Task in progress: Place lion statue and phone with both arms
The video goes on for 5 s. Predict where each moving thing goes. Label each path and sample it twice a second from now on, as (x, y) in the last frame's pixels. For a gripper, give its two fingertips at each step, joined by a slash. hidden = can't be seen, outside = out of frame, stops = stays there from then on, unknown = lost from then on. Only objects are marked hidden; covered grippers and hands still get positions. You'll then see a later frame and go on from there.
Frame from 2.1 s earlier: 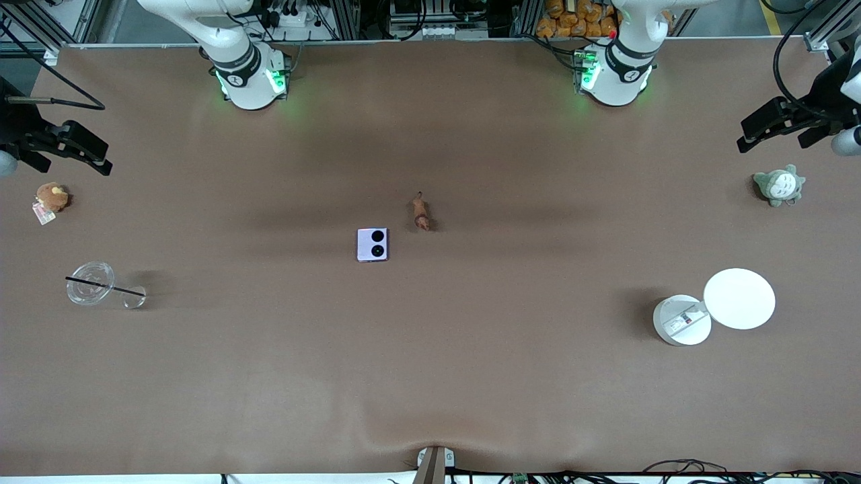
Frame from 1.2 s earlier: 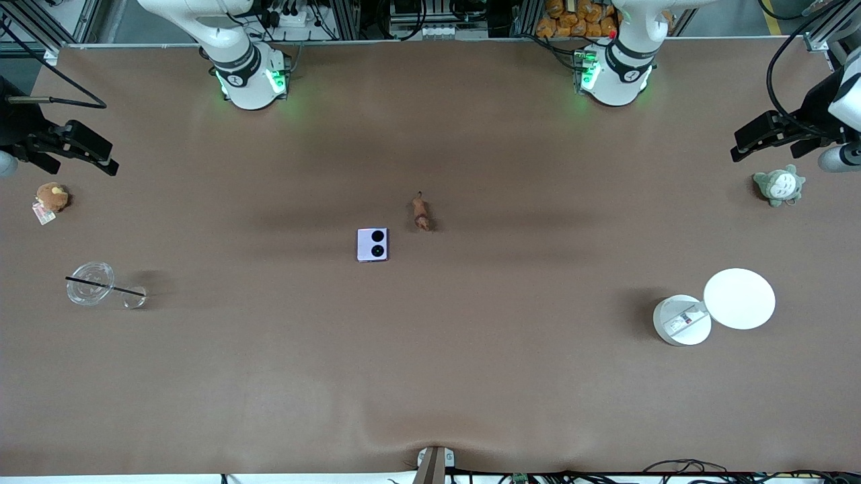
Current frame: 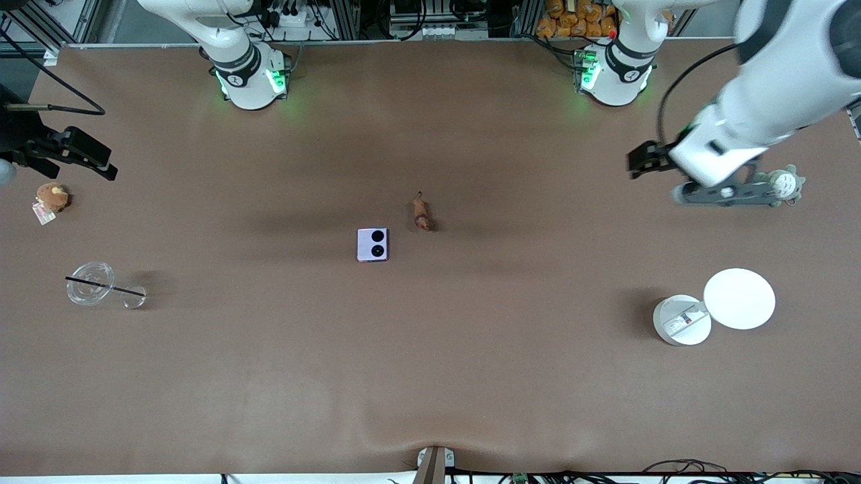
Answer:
robot's left gripper: (637, 175)/(688, 176) (517, 206)/(562, 205) (430, 207)/(468, 204) (403, 220)/(437, 213) (413, 221)/(435, 216) (425, 235)/(438, 232) (500, 271)/(515, 269) (571, 300)/(587, 301) (605, 320)/(621, 322) (614, 325)/(629, 328) (622, 327)/(637, 330)
robot's right gripper: (60, 174)/(114, 176) (60, 175)/(113, 176) (64, 179)/(117, 181) (78, 186)/(127, 190) (89, 181)/(137, 183) (160, 188)/(208, 186) (240, 203)/(284, 196) (327, 232)/(365, 223) (344, 245)/(379, 238) (355, 243)/(388, 239) (357, 244)/(390, 240)

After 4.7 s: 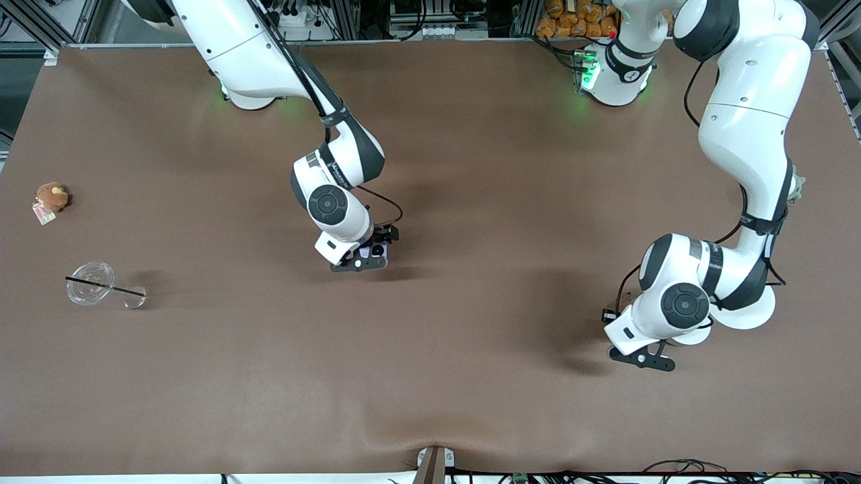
lavender flip phone: (373, 245) (373, 245) (367, 246) (308, 259) (242, 271) (197, 276) (185, 283) (193, 286) stops
robot's left gripper: (616, 326)/(631, 329) (627, 327)/(642, 330) (621, 326)/(652, 332) (617, 323)/(658, 331) (652, 302)/(704, 309) (694, 235)/(758, 238) (717, 179)/(780, 179) (744, 150)/(801, 145) (739, 149)/(797, 145) (737, 154)/(794, 149) (727, 152)/(785, 148)
robot's right gripper: (355, 243)/(389, 239) (360, 244)/(389, 240) (347, 241)/(376, 238) (292, 254)/(324, 255) (219, 267)/(251, 271) (181, 270)/(211, 273) (171, 278)/(199, 280) (178, 282)/(206, 284) (171, 290)/(205, 290) (170, 314)/(209, 310) (139, 309)/(185, 301)

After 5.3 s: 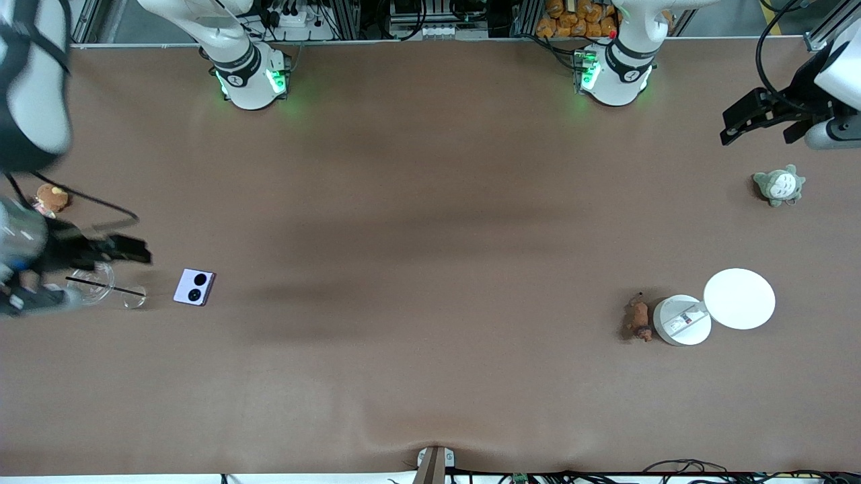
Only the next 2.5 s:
robot's left gripper: (725, 142)/(783, 139) (741, 124)/(802, 116) (738, 132)/(799, 122) stops
robot's right gripper: (97, 266)/(149, 258) (38, 173)/(97, 171) (29, 144)/(87, 145) (39, 149)/(96, 149) stops

